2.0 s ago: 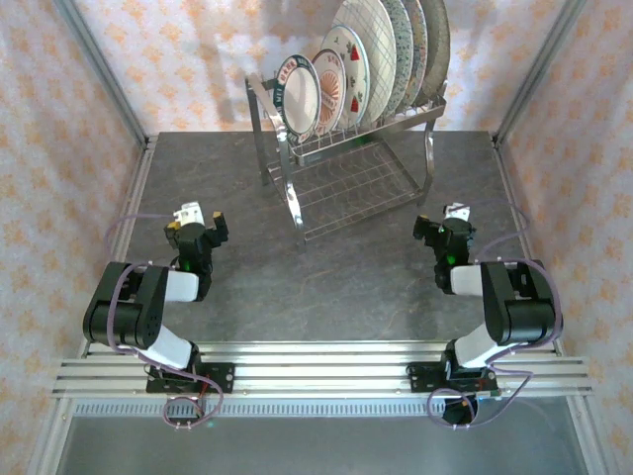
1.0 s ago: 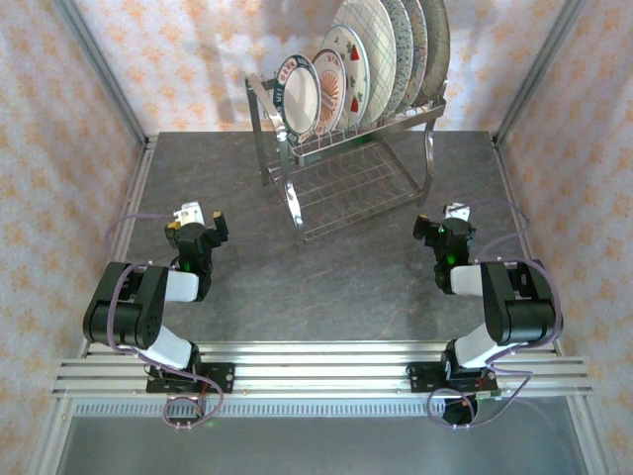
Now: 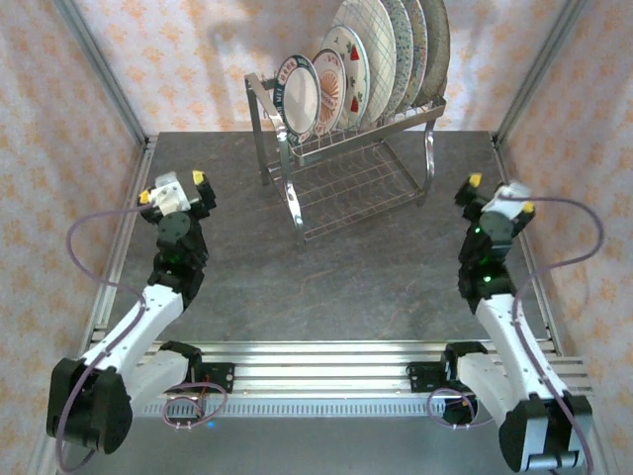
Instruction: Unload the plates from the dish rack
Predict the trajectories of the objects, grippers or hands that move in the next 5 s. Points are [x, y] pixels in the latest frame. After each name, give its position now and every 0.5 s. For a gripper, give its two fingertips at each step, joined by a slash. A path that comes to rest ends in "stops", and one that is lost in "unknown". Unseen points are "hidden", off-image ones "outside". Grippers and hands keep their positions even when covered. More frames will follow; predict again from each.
grey speckled plate: [425, 42] [425, 42] [425, 42] [425, 42] [425, 42] [425, 42] [426, 41] [426, 38] [426, 38] [428, 34] [432, 31]
robot's left gripper: [152, 190]/[192, 175] [118, 131]/[156, 102] [185, 140]/[221, 120] [215, 129]/[246, 118] [220, 119]/[248, 110] [219, 115]/[246, 106] [220, 114]/[247, 106] [221, 114]/[247, 105] [225, 120]/[251, 110] stops
robot's right gripper: [480, 179]/[519, 198] [563, 85]/[594, 128] [491, 73]/[526, 94] [454, 66]/[484, 63] [441, 65]/[465, 59] [428, 62]/[447, 57] [427, 59]/[440, 56] [435, 55]/[440, 53] [436, 52]/[441, 51] [440, 45]/[445, 44] [446, 39]/[451, 38]

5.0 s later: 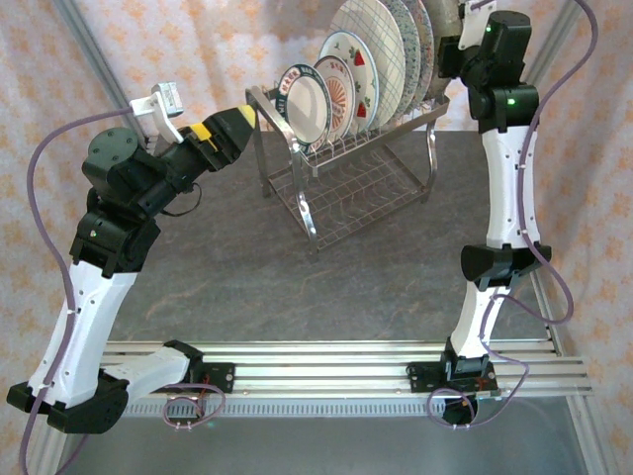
grey speckled plate: [432, 31] [440, 23] [452, 13] [481, 7] [531, 27] [555, 76] [533, 130] [495, 167] [475, 173] [465, 179] [458, 182]
robot's left gripper: [225, 119]/[249, 109] [228, 118]/[250, 108] [232, 120]/[254, 110] [265, 119]/[285, 109] [344, 157]/[367, 147] [395, 195]/[412, 178] [418, 225]/[428, 198] [422, 227]/[426, 202] [421, 218]/[422, 200] [416, 215]/[417, 206] [413, 213]/[414, 204]
robot's right gripper: [446, 39]/[451, 38] [455, 29]/[460, 28] [477, 11]/[483, 10] outside [571, 7]/[579, 7] [593, 77]/[600, 79] [569, 147]/[573, 152] [532, 175]/[535, 179] [512, 183]/[514, 188] [503, 187]/[505, 192] [496, 192]/[498, 196]

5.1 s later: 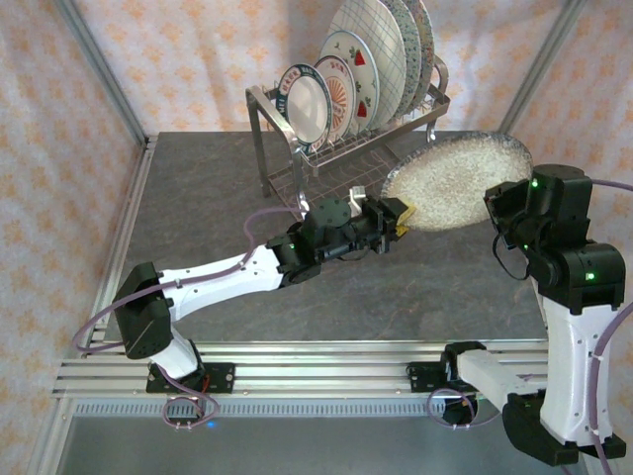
grey speckled plate: [457, 182] [453, 184] [443, 203] [439, 234] [435, 260] [432, 272] stops
robot's left gripper: [413, 211]/[413, 206] [408, 214]/[408, 211] [401, 223]/[402, 220] [395, 246]/[397, 244] [396, 266]/[398, 265] [399, 273]/[401, 272] [398, 273]/[400, 272] [401, 273]/[403, 272] [401, 272]/[405, 269] [394, 277]/[405, 269] [386, 278]/[402, 267]
robot's right gripper: [496, 192]/[497, 196] [487, 191]/[492, 203] [510, 191]/[527, 222] [503, 175]/[526, 200] [485, 194]/[510, 217] [479, 197]/[504, 218] [474, 198]/[499, 219] [472, 196]/[497, 217] [470, 196]/[494, 218] stops

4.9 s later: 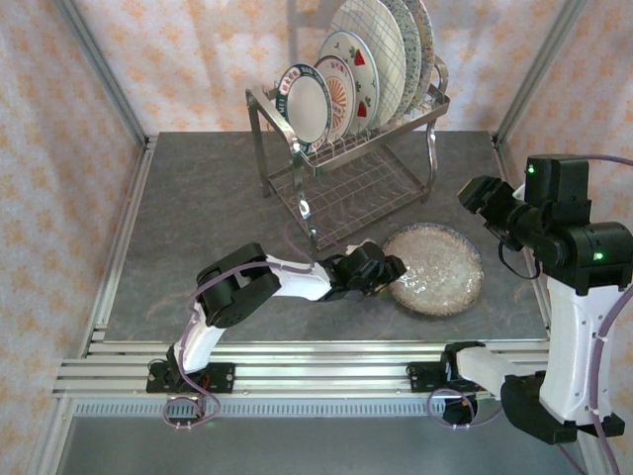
multicoloured patterned plate: [404, 48] [404, 48] [404, 48] [404, 48] [404, 48] [404, 48] [404, 48] [405, 45] [408, 36] [415, 26] [437, 11]
robot's left gripper: [389, 279]/[402, 268] [379, 270]/[399, 258] [376, 245]/[402, 241] [323, 178]/[353, 181] [284, 149]/[317, 155] [283, 147]/[316, 154] [278, 138]/[312, 145] [273, 130]/[308, 136] [276, 130]/[310, 136] [282, 133]/[316, 139] [295, 137]/[327, 143]
robot's right gripper: [469, 194]/[493, 216] [471, 181]/[495, 201] [463, 108]/[492, 116] [432, 96]/[459, 89] [426, 83]/[447, 76] [421, 82]/[434, 77] [416, 78]/[425, 75] [414, 75]/[417, 74] [417, 66]/[419, 65] [429, 46]/[431, 45] [454, 33]/[455, 33]

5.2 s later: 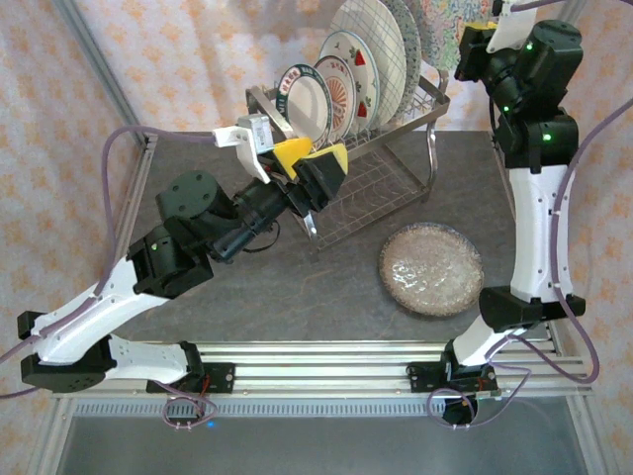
multicoloured patterned plate: [449, 4] [502, 20] [556, 36] [542, 86] [511, 144] [490, 171] [480, 177] [475, 179] [470, 182] [456, 201] [445, 231]
robot's left gripper: [309, 140]/[341, 146] [358, 154]/[386, 156] [401, 180]/[426, 173] [415, 187]/[433, 168] [427, 205]/[443, 184] [431, 207]/[442, 189] [434, 211]/[442, 196] [434, 205]/[438, 200] [431, 208]/[431, 208] [422, 213]/[422, 212] [408, 247]/[409, 246]
robot's right gripper: [469, 26]/[471, 26] [512, 32]/[514, 32] [560, 76]/[561, 77] [542, 135]/[543, 137] [513, 182]/[513, 183] [493, 205]/[493, 206] [484, 209]/[484, 210] [480, 212]/[480, 213] [481, 207]/[481, 228] [508, 199]/[516, 230] [494, 196]/[513, 223]

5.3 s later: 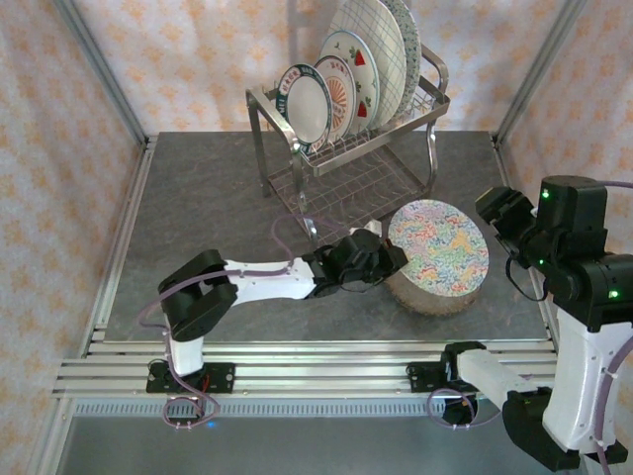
multicoloured patterned plate: [438, 248] [437, 257] [435, 261] [434, 263] [434, 265] stops
robot's left gripper: [407, 257]/[408, 257] [408, 266]/[408, 266] [407, 267]/[407, 267] [405, 270]/[406, 269] [404, 272]/[405, 272] [398, 277]/[409, 270] [389, 278]/[407, 270] [378, 279]/[398, 272] [386, 243]/[411, 242] [333, 168]/[362, 170] [300, 151]/[329, 155]
robot's right gripper: [486, 201]/[506, 226] [480, 200]/[500, 224] [477, 197]/[497, 221] [473, 198]/[493, 222] [472, 199]/[492, 222] [471, 198]/[491, 221] [471, 198]/[490, 221] [470, 191]/[491, 214] [454, 125]/[479, 132] [416, 84]/[440, 78] [411, 70]/[425, 66]

